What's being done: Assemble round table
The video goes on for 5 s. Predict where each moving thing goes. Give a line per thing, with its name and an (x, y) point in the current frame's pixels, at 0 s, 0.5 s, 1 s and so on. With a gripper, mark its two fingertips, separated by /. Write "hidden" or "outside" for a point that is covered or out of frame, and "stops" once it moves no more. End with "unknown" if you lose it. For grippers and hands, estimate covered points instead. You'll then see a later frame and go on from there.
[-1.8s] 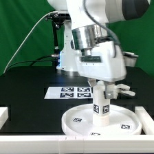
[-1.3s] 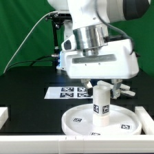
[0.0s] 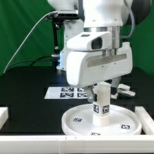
white cylindrical table leg: (102, 103) (102, 103) (101, 103) (101, 103) (101, 104) (102, 104) (102, 104) (102, 104) (102, 104) (102, 104) (91, 103)
white round tabletop: (102, 123) (102, 123) (102, 123) (102, 123) (102, 123) (102, 123) (102, 123) (102, 123) (102, 123) (102, 123) (91, 122)
gripper: (94, 101)/(111, 95) (97, 100)/(109, 96) (93, 99)/(110, 98) (92, 98)/(108, 99) (98, 97)/(103, 101) (93, 97)/(108, 101) (89, 98)/(114, 99) (91, 100)/(117, 96) (97, 101)/(111, 95) (101, 100)/(108, 95) (103, 99)/(105, 98)

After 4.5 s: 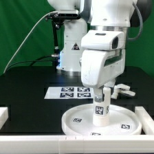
white cylindrical table leg: (102, 104) (91, 103) (91, 103) (91, 103) (91, 103) (91, 103) (90, 103) (93, 104) (101, 104) stops
white round tabletop: (102, 123) (91, 122) (91, 122) (91, 122) (91, 122) (91, 122) (91, 123) (93, 123) (101, 123) stops
gripper: (101, 100)/(108, 95) (103, 99)/(105, 98) (104, 97)/(104, 97) (89, 81)/(96, 79) (83, 90)/(99, 84) (80, 98)/(95, 91) (83, 97)/(93, 93) (83, 96)/(98, 95) (94, 95)/(109, 96) (98, 94)/(110, 98) (104, 94)/(105, 98)

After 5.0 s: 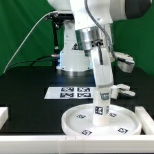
gripper: (104, 94)/(105, 98) (106, 94)/(103, 99) (102, 90)/(110, 97) (97, 91)/(115, 96) (91, 96)/(117, 96) (94, 99)/(118, 96) (94, 98)/(110, 97) (94, 98)/(110, 99) (94, 97)/(108, 100) (95, 84)/(119, 87) (98, 83)/(122, 86)

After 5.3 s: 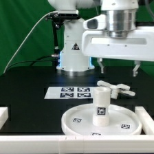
gripper: (108, 73)/(131, 75) (111, 73)/(134, 75) (110, 73)/(130, 76) (111, 77)/(131, 79) (116, 77)/(135, 80) (112, 83)/(132, 85) (108, 90)/(128, 93) (109, 87)/(130, 89) (103, 83)/(124, 84) (101, 84)/(122, 84) (90, 69)/(113, 67)

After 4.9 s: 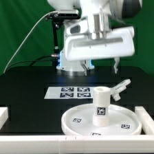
gripper: (90, 75)/(112, 74) (103, 59)/(125, 53) (105, 55)/(127, 47) (105, 55)/(127, 47) (105, 58)/(126, 50) (105, 59)/(126, 51) (108, 77)/(130, 74) (107, 79)/(128, 76) (110, 86)/(132, 83) (107, 83)/(128, 80) (107, 83)/(125, 82)

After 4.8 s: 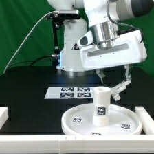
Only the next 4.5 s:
gripper: (107, 83)/(126, 80) (105, 83)/(117, 84) (107, 78)/(108, 79) (118, 61)/(117, 58) (119, 61)/(118, 57) (119, 58)/(116, 53) (128, 56)/(125, 51) (121, 62)/(120, 58) (115, 69)/(121, 64) (114, 76)/(121, 73)

